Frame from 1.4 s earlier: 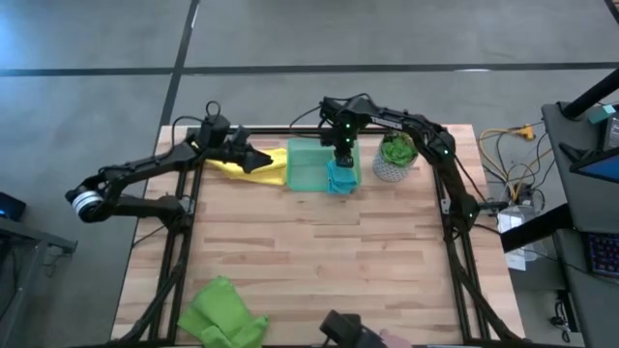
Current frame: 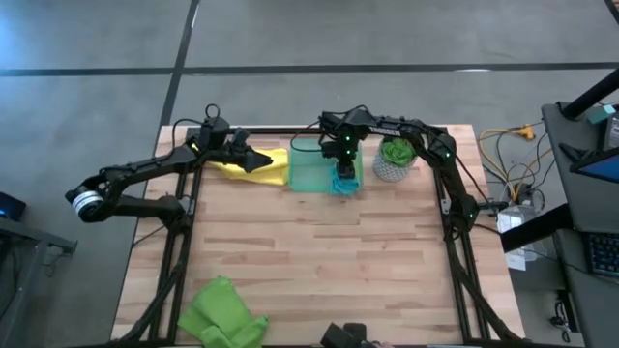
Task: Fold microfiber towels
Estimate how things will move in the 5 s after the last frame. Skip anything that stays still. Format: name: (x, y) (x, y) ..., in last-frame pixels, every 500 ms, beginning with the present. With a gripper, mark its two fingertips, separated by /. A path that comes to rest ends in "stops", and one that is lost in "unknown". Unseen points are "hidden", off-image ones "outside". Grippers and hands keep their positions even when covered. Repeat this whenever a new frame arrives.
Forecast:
robot's right gripper: (341, 173)/(341, 167) (341, 164)/(341, 163) (342, 167)/(342, 165) (344, 172)/(344, 168) (344, 169)/(345, 165) (345, 169)/(345, 167) (348, 161)/(348, 161) (349, 159)/(349, 159) (349, 153)/(349, 153) (348, 152)/(348, 151) (345, 154)/(347, 148)

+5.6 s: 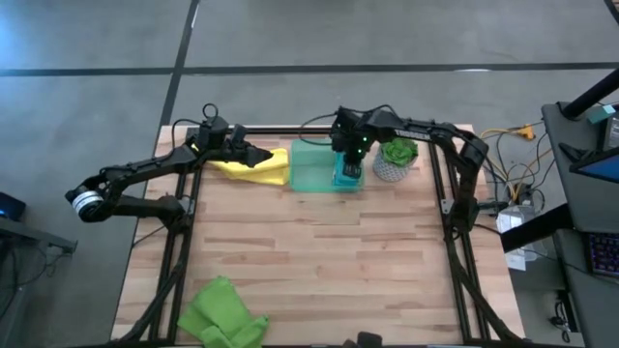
robot's left gripper: (270, 153)/(274, 155) (270, 152)/(273, 154) (270, 151)/(274, 153) (270, 151)/(274, 153) (271, 153)/(274, 155) (267, 173)/(272, 179) (254, 149)/(260, 155) (214, 139)/(223, 143) (221, 143)/(226, 149) (224, 153)/(228, 158) (227, 143)/(227, 144)
robot's right gripper: (345, 166)/(345, 166) (344, 170)/(344, 170) (354, 167)/(354, 167) (350, 154)/(350, 154) (359, 127)/(359, 127) (370, 187)/(370, 187) (372, 191)/(372, 191) (368, 192)/(368, 192) (365, 192)/(365, 192) stops

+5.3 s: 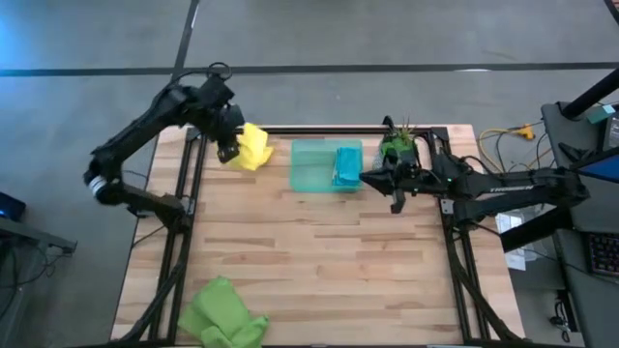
yellow microfiber towel: (246, 146) (301, 128) (310, 114) (319, 99) (320, 91) (316, 86) (312, 84) (314, 83) (330, 120) (337, 209) (315, 231)
robot's left gripper: (238, 146)/(238, 146) (281, 108)/(281, 108) (301, 76)/(301, 76) (305, 68)/(305, 68) (301, 64)/(301, 64) (288, 58)/(288, 58) (276, 54)/(276, 54) (270, 47)/(270, 47) (305, 82)/(305, 82) (302, 205)/(302, 205) (295, 235)/(295, 239)
robot's right gripper: (358, 176)/(358, 176) (323, 177)/(323, 168) (325, 158)/(326, 148) (328, 145)/(331, 136) (331, 146)/(334, 136) (329, 135)/(339, 116) (328, 107)/(345, 90) (337, 104)/(341, 100) (373, 136)/(373, 136) (390, 219)/(390, 219) (383, 252)/(383, 252)

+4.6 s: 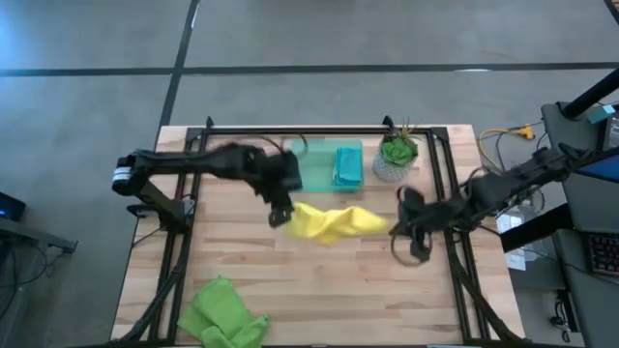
yellow microfiber towel: (333, 222) (310, 233) (305, 235) (305, 235) (305, 235) (307, 230) (310, 225) (305, 226) (302, 225) (303, 220) (304, 213)
robot's left gripper: (293, 210)/(293, 210) (295, 236)/(295, 242) (254, 223)/(258, 237) (238, 209)/(240, 217) (212, 184)/(206, 191) (202, 180)/(195, 187) (215, 189)/(211, 197) (265, 195)/(263, 210) (289, 209)/(290, 223) (274, 212)/(276, 225) (267, 218)/(268, 222)
robot's right gripper: (389, 233)/(389, 233) (378, 254)/(378, 254) (335, 245)/(335, 243) (276, 240)/(275, 231) (262, 231)/(263, 223) (268, 229)/(268, 228) (272, 214)/(272, 214) (284, 202)/(284, 202) (284, 197)/(284, 197) (288, 185)/(288, 185) (290, 178)/(290, 178)

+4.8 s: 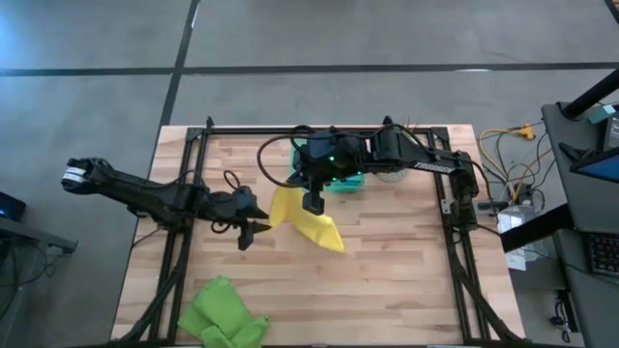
yellow microfiber towel: (306, 216) (301, 208) (297, 201) (301, 198) (318, 200) (332, 208) (331, 238) (337, 250) (338, 260) (339, 266) (339, 266)
robot's left gripper: (270, 218)/(271, 227) (260, 212)/(260, 212) (244, 171)/(244, 171) (269, 252)/(269, 252) (287, 215)/(287, 215) (288, 213)/(288, 213) (304, 274)/(304, 274) (304, 283)/(304, 283) (301, 279)/(298, 291) (299, 267)/(300, 281) (294, 298)/(293, 309)
robot's right gripper: (290, 181)/(290, 181) (301, 166)/(301, 166) (332, 133)/(332, 133) (356, 224)/(356, 224) (374, 194)/(374, 194) (371, 202)/(371, 202) (369, 271)/(369, 271) (381, 293)/(381, 293) (383, 302)/(383, 302) (384, 305)/(384, 305) (383, 299)/(383, 299)

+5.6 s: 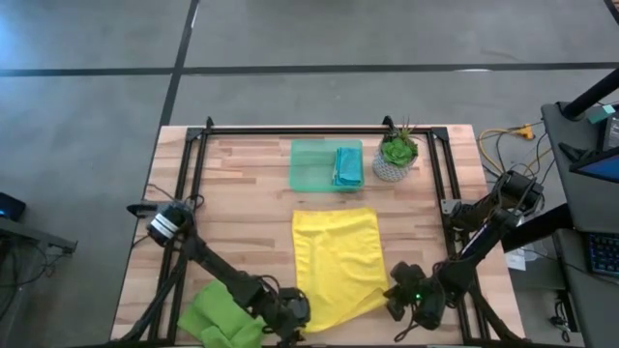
robot's left gripper: (305, 327)/(305, 339) (310, 323)/(310, 336) (308, 316)/(308, 328) (301, 313)/(301, 316) (297, 313)/(297, 314) (296, 310)/(296, 310) (304, 320)/(304, 321) (310, 317)/(308, 332) (308, 322)/(307, 337) (302, 314)/(303, 316) (297, 322)/(297, 322)
robot's right gripper: (384, 294)/(384, 294) (381, 290)/(381, 290) (380, 291)/(380, 291) (380, 290)/(380, 290) (380, 292)/(380, 292) (382, 298)/(382, 298) (382, 291)/(382, 291) (374, 278)/(374, 278) (373, 272)/(373, 272) (374, 271)/(374, 271) (382, 285)/(382, 285)

